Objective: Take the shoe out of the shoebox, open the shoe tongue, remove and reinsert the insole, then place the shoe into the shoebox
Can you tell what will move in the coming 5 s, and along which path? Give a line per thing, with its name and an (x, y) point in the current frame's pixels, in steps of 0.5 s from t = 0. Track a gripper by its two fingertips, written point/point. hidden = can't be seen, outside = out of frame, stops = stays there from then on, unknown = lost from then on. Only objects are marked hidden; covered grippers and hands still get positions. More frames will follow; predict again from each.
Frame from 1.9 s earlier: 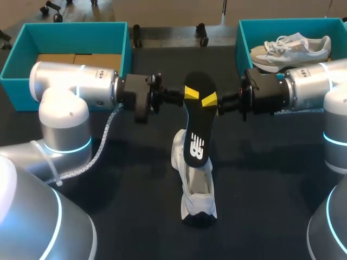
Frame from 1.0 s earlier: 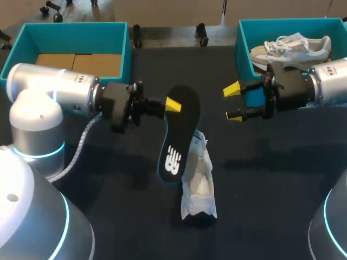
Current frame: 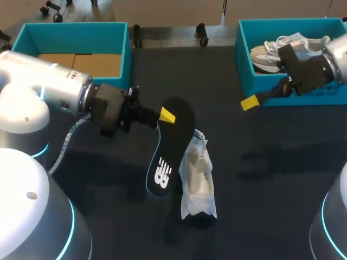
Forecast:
black insole: (171, 146) (171, 152) (171, 158) (175, 164) (179, 170) (182, 176) (184, 183) (185, 189) (190, 191) (195, 193) (199, 194)
robot's left gripper: (174, 121)/(174, 123) (175, 129)/(175, 130) (176, 132)/(175, 134) (178, 143)/(178, 146) (180, 145)/(179, 147) (184, 164)/(184, 166) (185, 168)/(184, 171) (186, 176)/(185, 178) (187, 180)/(187, 182) (192, 183)/(192, 185) (196, 183)/(196, 186)
robot's right gripper: (243, 109)/(246, 107) (251, 124)/(255, 109) (247, 132)/(251, 110) (244, 155)/(244, 129) (245, 155)/(242, 127) (238, 177)/(235, 148) (237, 183)/(234, 154) (236, 188)/(233, 159) (234, 188)/(231, 159) (233, 191)/(229, 162) (230, 190)/(226, 161)

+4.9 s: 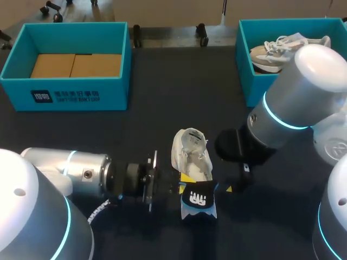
black insole: (199, 194) (200, 192) (201, 191) (201, 192) (201, 191) (201, 190) (201, 189) (202, 188) (203, 187) (204, 189) (201, 190)
robot's right gripper: (230, 190)/(226, 161) (230, 190)/(226, 161) (230, 190)/(226, 161) (233, 193)/(228, 165) (227, 191)/(223, 163) (224, 193)/(219, 165) (224, 195)/(219, 168) stops

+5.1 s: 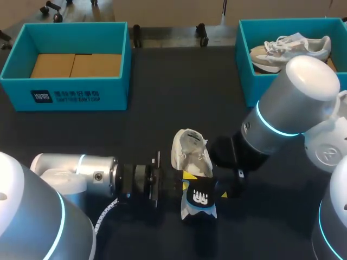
black insole: (201, 190) (205, 187) (204, 188) (202, 188) (202, 188) (202, 188) (202, 187) (202, 184) (202, 179) (201, 180) (196, 177)
robot's left gripper: (197, 180)/(197, 182) (199, 176)/(199, 178) (200, 176)/(200, 178) (199, 174)/(199, 181) (206, 174)/(206, 182) (209, 179)/(209, 181) (206, 176)/(206, 178) (207, 175)/(207, 177) (208, 172)/(208, 179) (208, 177)/(208, 179) (204, 175)/(204, 177)

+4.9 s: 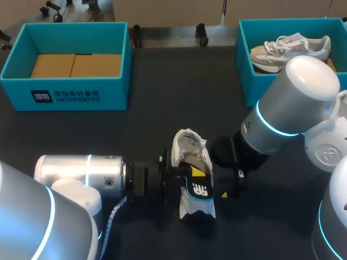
black insole: (196, 177) (196, 175) (198, 171) (197, 172) (197, 172) (196, 173) (196, 170) (196, 169) (195, 170) (195, 167) (195, 166)

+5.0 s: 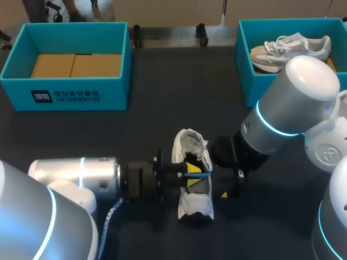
robot's left gripper: (200, 172)/(200, 177) (200, 172)/(200, 179) (201, 174)/(200, 182) (202, 179)/(202, 181) (202, 176)/(202, 178) (203, 173)/(203, 180) (203, 176)/(202, 182) (200, 176)/(199, 178) (202, 172)/(201, 181) (200, 177)/(199, 185) (199, 178)/(199, 180)

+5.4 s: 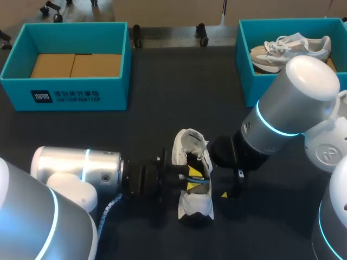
robot's left gripper: (201, 176)/(200, 181) (198, 173)/(197, 185) (190, 177)/(187, 189) (178, 173)/(173, 185) (174, 168)/(163, 183) (168, 162)/(145, 187) (160, 165)/(133, 187) (154, 161)/(126, 183) (154, 161)/(126, 183) (146, 153)/(115, 171) (148, 148)/(116, 164)
robot's right gripper: (225, 196)/(221, 168) (225, 196)/(221, 168) (225, 196)/(221, 168) (225, 196)/(221, 168) (225, 196)/(221, 168) (225, 196)/(221, 168) (239, 191)/(235, 163) (258, 186)/(253, 158) (260, 187)/(254, 159) (282, 179)/(278, 151) (286, 180)/(283, 152)

